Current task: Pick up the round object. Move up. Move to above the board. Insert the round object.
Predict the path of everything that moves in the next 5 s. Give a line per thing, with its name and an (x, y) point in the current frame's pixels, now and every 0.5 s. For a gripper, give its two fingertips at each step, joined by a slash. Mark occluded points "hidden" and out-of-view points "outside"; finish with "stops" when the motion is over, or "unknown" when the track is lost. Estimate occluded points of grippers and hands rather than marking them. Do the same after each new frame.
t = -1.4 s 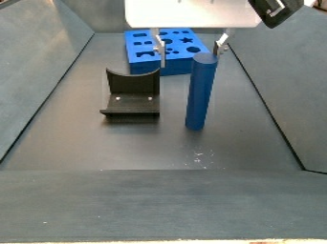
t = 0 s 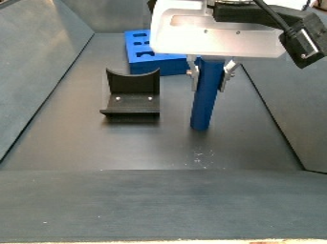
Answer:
blue cylinder peg: (206, 92) (206, 92) (206, 91) (205, 91) (205, 91) (205, 91) (205, 91) (204, 91) (205, 91) (209, 84) (219, 61)
gripper: (197, 88)/(217, 89) (195, 87)/(215, 87) (194, 88)/(214, 89) (195, 88)/(215, 88) (195, 88)/(215, 88) (195, 88)/(215, 88) (195, 88)/(215, 88) (195, 88)/(215, 88) (195, 88)/(215, 88) (200, 79)/(221, 79) (208, 56)/(232, 55)

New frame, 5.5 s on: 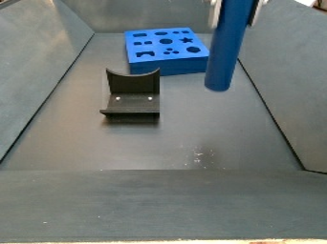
blue cylinder peg: (230, 33) (238, 13) (242, 5) hidden hidden hidden hidden hidden hidden hidden (169, 1)
gripper: (218, 22)/(246, 22) outside outside outside outside outside outside outside outside outside outside

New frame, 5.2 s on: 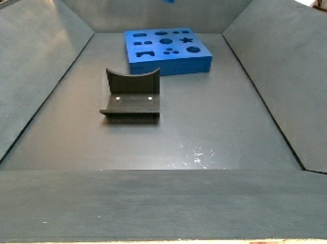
blue cylinder peg: (169, 1) (160, 3) (159, 3) (164, 7) (169, 16) (167, 20) (166, 26) (165, 31) stops
gripper: outside outside outside outside (163, 6)/(174, 9) (162, 9)/(173, 12) (161, 19)/(171, 21) (159, 25)/(169, 27) (159, 25)/(169, 27) (157, 28)/(166, 31) (159, 28)/(168, 31)

